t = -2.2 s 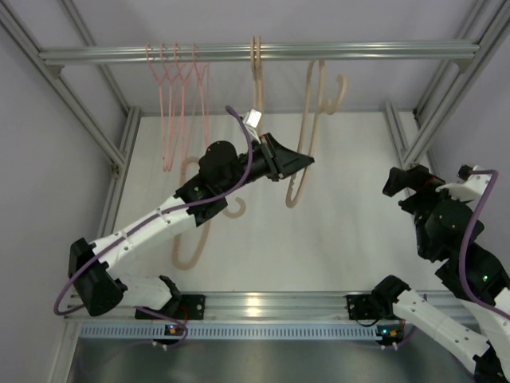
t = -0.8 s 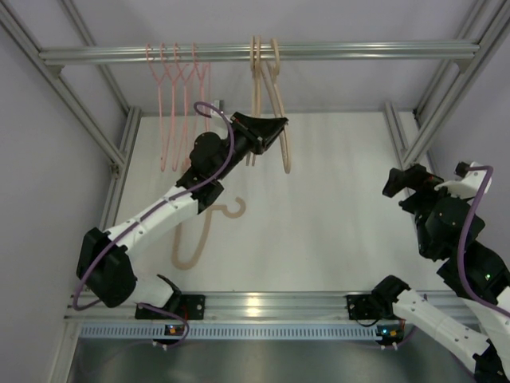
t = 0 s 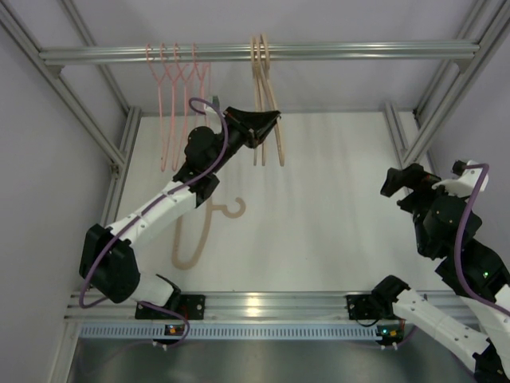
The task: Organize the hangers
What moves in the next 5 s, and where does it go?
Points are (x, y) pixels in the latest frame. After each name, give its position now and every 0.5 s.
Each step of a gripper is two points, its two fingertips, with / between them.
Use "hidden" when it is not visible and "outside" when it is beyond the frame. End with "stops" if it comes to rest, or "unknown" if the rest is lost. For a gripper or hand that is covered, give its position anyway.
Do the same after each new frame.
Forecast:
robot's left gripper: (278, 115)/(278, 112) (278, 116)/(278, 113) (276, 124)/(277, 115) (271, 134)/(276, 124) (270, 147)/(279, 139) (260, 153)/(272, 147) (255, 158)/(268, 153) (233, 173)/(247, 171) (218, 226)/(234, 223) (202, 239)/(219, 233) (198, 240)/(213, 233)
robot's right gripper: (392, 168)/(426, 182) (392, 168)/(426, 182) (391, 168)/(425, 182) (390, 168)/(424, 182) (390, 168)/(423, 182) (387, 169)/(420, 183) (383, 171)/(415, 185) (378, 176)/(410, 188) (374, 179)/(406, 190) (370, 182)/(402, 192) (370, 184)/(402, 194)

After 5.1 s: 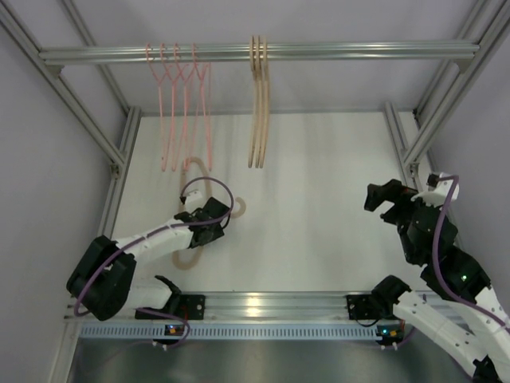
beige plastic hanger: (199, 211) (200, 214) (217, 219) (234, 225) (248, 229) (248, 228) (241, 227) (229, 230) stops
robot's left gripper: (198, 239)/(214, 232) (210, 231)/(214, 229) (244, 240)/(247, 239) (264, 246)/(264, 246) (255, 268)/(265, 268) (247, 282)/(247, 282) (246, 285)/(246, 285) (260, 287)/(260, 287) (251, 284)/(252, 284) (232, 264)/(235, 263) (223, 256)/(225, 254)
robot's right gripper: (371, 184)/(402, 194) (371, 185)/(403, 195) (369, 186)/(400, 195) (323, 221)/(349, 225) (317, 224)/(341, 228) (311, 228)/(334, 232) (280, 246)/(303, 245) (263, 236)/(284, 237) (254, 231)/(275, 232) (264, 236)/(284, 239) (264, 258)/(283, 262)

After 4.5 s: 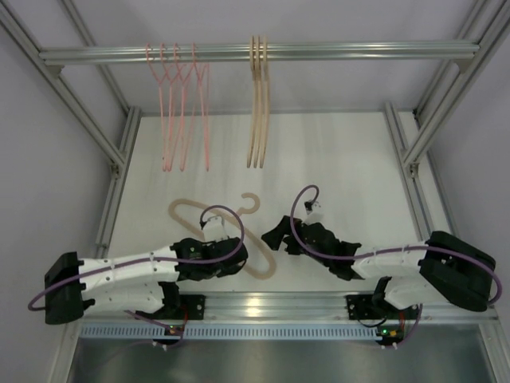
beige plastic hanger: (226, 232) (226, 232) (226, 232) (225, 232) (224, 232) (220, 234) (227, 229) (264, 210) (299, 186) (323, 158) (329, 140)
robot's left gripper: (234, 265)/(237, 264) (223, 256)/(226, 255) (217, 248)/(219, 247) (220, 248)/(221, 247) (226, 245)/(227, 245) (229, 248)/(230, 248) (234, 245)/(234, 245) (233, 198)/(233, 198) (226, 188)/(226, 188) stops
robot's right gripper: (262, 236)/(282, 238) (263, 255)/(282, 259) (257, 271)/(272, 282) (257, 260)/(265, 275) (260, 259)/(268, 267) (265, 257)/(270, 260) (271, 256)/(272, 256) (298, 240)/(299, 241) (341, 208)/(342, 208) (359, 180)/(360, 180) (375, 144)/(377, 144)

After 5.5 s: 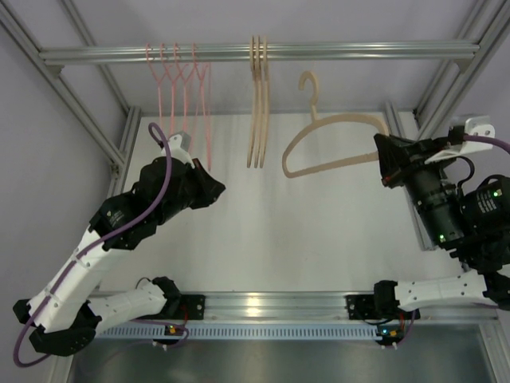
beige plastic hanger: (332, 134) (339, 151) (342, 156) (341, 153) (350, 141) (345, 127) (340, 113) (332, 98) (324, 99) (314, 100) (307, 96)
robot's left gripper: (222, 186)/(223, 186) (234, 191)/(235, 191) (294, 247)/(307, 252) (338, 233)/(352, 239) (346, 197)/(364, 202) (332, 182)/(352, 185) (330, 159)/(350, 160) (323, 146)/(343, 146) (315, 147)/(334, 147) (308, 149)/(326, 147) (301, 150)/(319, 148)
robot's right gripper: (380, 133)/(382, 132) (386, 117)/(388, 117) (389, 124)/(391, 124) (388, 117)/(390, 117) (411, 116)/(413, 115) (400, 124)/(401, 124) (403, 130)/(405, 130) (369, 141)/(370, 141) (338, 145)/(340, 144) (323, 141)/(325, 141) (315, 133)/(316, 132)

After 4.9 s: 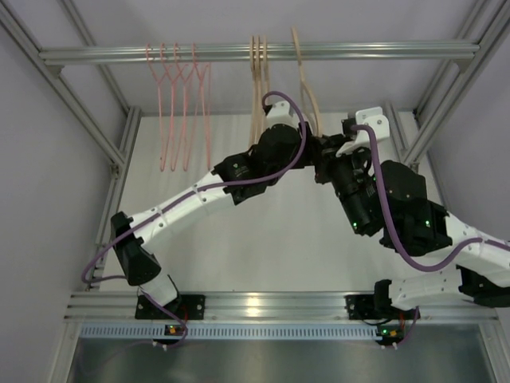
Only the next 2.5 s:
beige plastic hanger: (265, 99) (265, 99) (261, 98) (256, 98) (266, 97) (254, 96)
beige plastic hanger: (308, 96) (300, 98) (279, 101) (268, 102) (272, 99) (262, 98)
robot's left gripper: (301, 149)/(320, 147) (298, 154)/(315, 152) (282, 155)/(301, 154) (267, 160)/(285, 160) (254, 157)/(272, 156) (210, 159)/(231, 157)
robot's right gripper: (315, 135)/(317, 135) (312, 132)/(314, 132) (298, 135)/(300, 135) (289, 150)/(291, 149) (289, 163)/(301, 160) (293, 174)/(329, 166)

